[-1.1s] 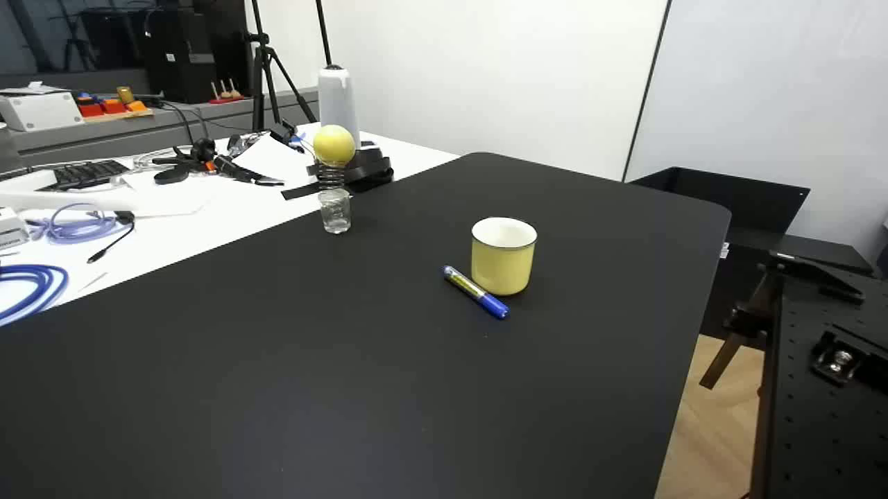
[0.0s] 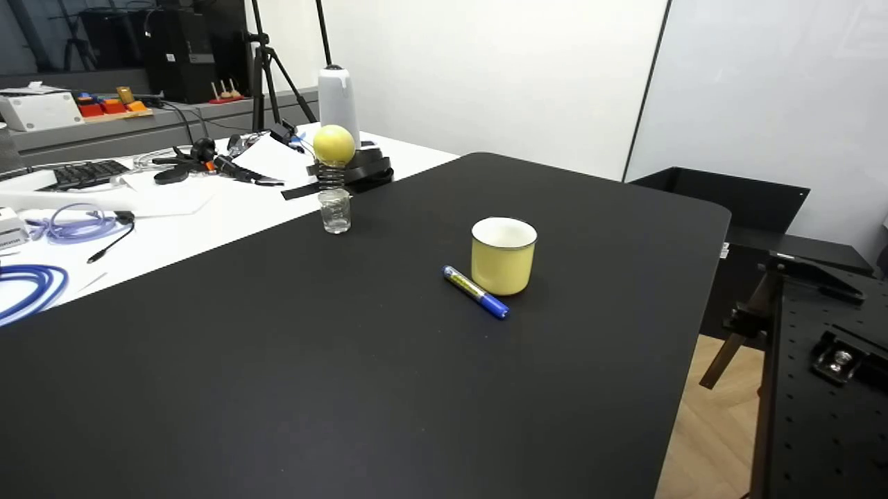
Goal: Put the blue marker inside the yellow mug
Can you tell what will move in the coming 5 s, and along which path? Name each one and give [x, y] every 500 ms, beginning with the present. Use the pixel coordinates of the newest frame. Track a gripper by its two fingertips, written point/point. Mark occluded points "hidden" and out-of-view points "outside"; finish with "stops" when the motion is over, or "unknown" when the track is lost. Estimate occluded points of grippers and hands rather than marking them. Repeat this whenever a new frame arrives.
gripper: outside [557, 52]/[526, 66] [554, 70]/[520, 86] [543, 113]/[497, 140] [563, 192]/[501, 222] [558, 202]/[499, 232] [554, 266]/[508, 297] [531, 276]/[485, 306] [522, 287]/[474, 316] [513, 296]/[480, 312] [500, 299]/[487, 304]

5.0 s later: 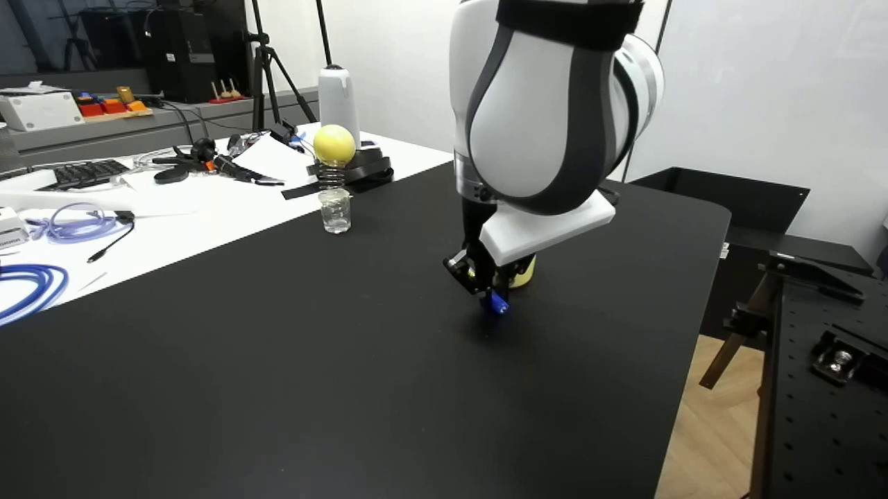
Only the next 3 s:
blue marker: [479, 288] [461, 270] [465, 231] [511, 186] [547, 195] [534, 215] [521, 235]
gripper: [500, 299]/[487, 304] [482, 282]/[469, 288] [490, 239]/[477, 246] [538, 186]/[524, 193] [572, 195]/[561, 202] [550, 223]/[541, 229] [541, 218]/[527, 227]

